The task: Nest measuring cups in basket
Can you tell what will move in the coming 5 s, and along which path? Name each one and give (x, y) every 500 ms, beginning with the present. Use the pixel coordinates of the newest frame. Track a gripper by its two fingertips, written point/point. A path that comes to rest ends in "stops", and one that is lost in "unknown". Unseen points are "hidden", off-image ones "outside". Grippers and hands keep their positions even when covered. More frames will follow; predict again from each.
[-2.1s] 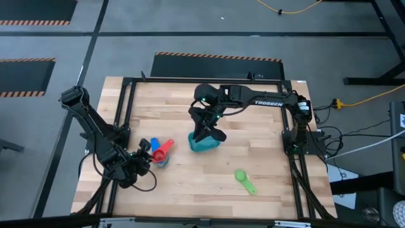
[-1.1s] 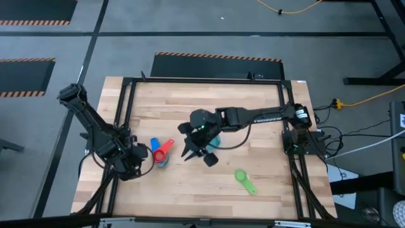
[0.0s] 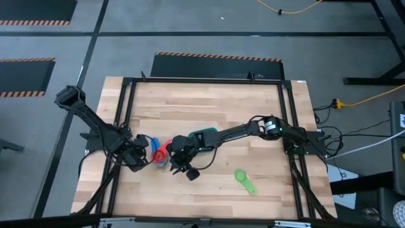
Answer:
robot's left gripper: (142, 150)/(143, 152) (146, 145)/(148, 147) (154, 143)/(155, 145) (164, 142)/(165, 144) (159, 138)/(160, 140) (168, 145)/(168, 148) (172, 145)/(172, 148) stops
robot's right gripper: (173, 174)/(171, 171) (171, 159)/(169, 155) (170, 150)/(169, 147) (169, 148)/(168, 144) (175, 149)/(174, 146) (211, 155)/(210, 152) (221, 168)/(219, 164) (232, 150)/(232, 145) (250, 163)/(252, 159) (255, 171)/(257, 168) (262, 170)/(265, 167)

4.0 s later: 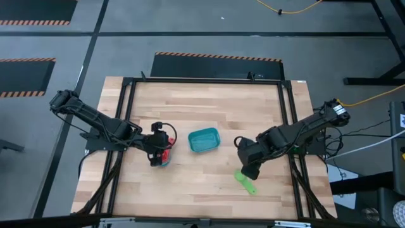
robot's right gripper: (250, 163)/(252, 159) (255, 171)/(257, 168) (262, 170)/(265, 167) (263, 170)/(265, 168) (257, 172)/(260, 170) (254, 178)/(262, 170) (248, 188)/(257, 180) (248, 194)/(257, 186) (249, 193)/(257, 186) (251, 191)/(257, 186) (253, 190)/(257, 186)

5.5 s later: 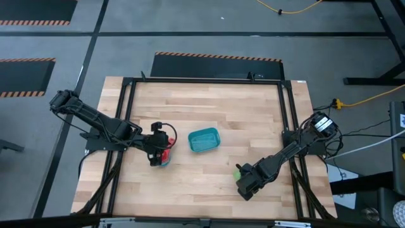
green measuring cup: (244, 181) (240, 181) (231, 178) (217, 168) (206, 154) (199, 145) (192, 137) (189, 134) (188, 136) stops
robot's left gripper: (171, 145)/(171, 148) (171, 145)/(171, 148) (173, 145)/(173, 148) (182, 146)/(182, 150) (185, 150)/(184, 154) (187, 146)/(186, 151) (181, 126)/(182, 130) (180, 129)/(181, 131) (181, 136)/(182, 138) (183, 140)/(184, 141) (184, 140)/(184, 140)
robot's right gripper: (253, 189)/(255, 187) (253, 189)/(253, 188) (242, 184)/(242, 184) (224, 170)/(224, 169) (211, 143)/(211, 143) (206, 126)/(206, 125) (201, 120)/(201, 119) (195, 122)/(195, 121) (193, 123)/(193, 123) stops

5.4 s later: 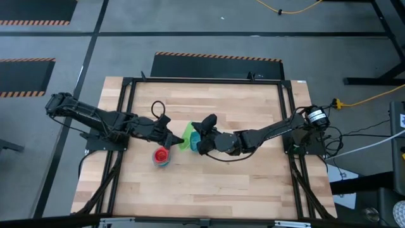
green measuring cup: (187, 137) (179, 140) (172, 142) (167, 144) (166, 145) (165, 147) (165, 148) stops
robot's left gripper: (184, 140)/(184, 140) (184, 139)/(184, 139) (174, 136)/(175, 136) (158, 145)/(158, 145) (158, 151)/(158, 152) (157, 150)/(159, 153) (157, 149)/(159, 154) (157, 150)/(160, 155) (167, 145)/(168, 150) (171, 141)/(172, 146) (170, 143)/(171, 148)
robot's right gripper: (192, 125)/(192, 124) (192, 127)/(192, 123) (194, 135)/(194, 132) stops

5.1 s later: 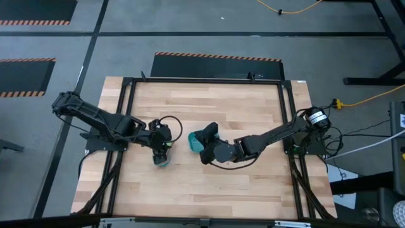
robot's left gripper: (170, 142)/(171, 147) (171, 140)/(172, 147) (170, 138)/(173, 149) (169, 132)/(173, 142) (146, 117)/(152, 125) (155, 135)/(158, 139) (159, 138)/(162, 140) (163, 143)/(165, 143) (163, 144)/(166, 145) (165, 142)/(168, 141) (166, 146)/(169, 145)
robot's right gripper: (196, 136)/(195, 132) (196, 136)/(195, 132) (196, 136)/(195, 132) (196, 134)/(196, 131) (207, 129)/(207, 124) (208, 136)/(208, 132) (207, 141)/(207, 136) (207, 140)/(207, 135) (207, 140)/(207, 136) (206, 141)/(206, 136) (205, 138)/(205, 133)

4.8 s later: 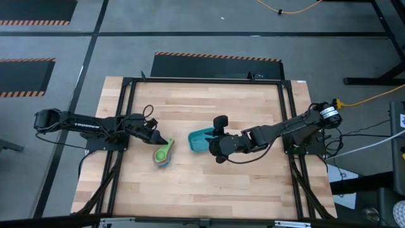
robot's left gripper: (165, 144)/(168, 143) (166, 148)/(169, 147) (167, 150)/(171, 150) (168, 152)/(172, 151) (168, 151)/(172, 151) (168, 151)/(172, 150) (170, 151)/(173, 150) (170, 151)/(172, 151) (171, 151)/(172, 151) (171, 151)/(172, 150) (173, 148)/(174, 148)
robot's right gripper: (206, 138)/(205, 134) (204, 138)/(204, 133) (204, 139)/(203, 134) (204, 139)/(204, 134) (204, 139)/(204, 134) (204, 139)/(204, 134) (204, 139)/(204, 134) (204, 139)/(204, 134) (204, 139)/(204, 134) (201, 153)/(199, 148) (196, 157)/(194, 152)

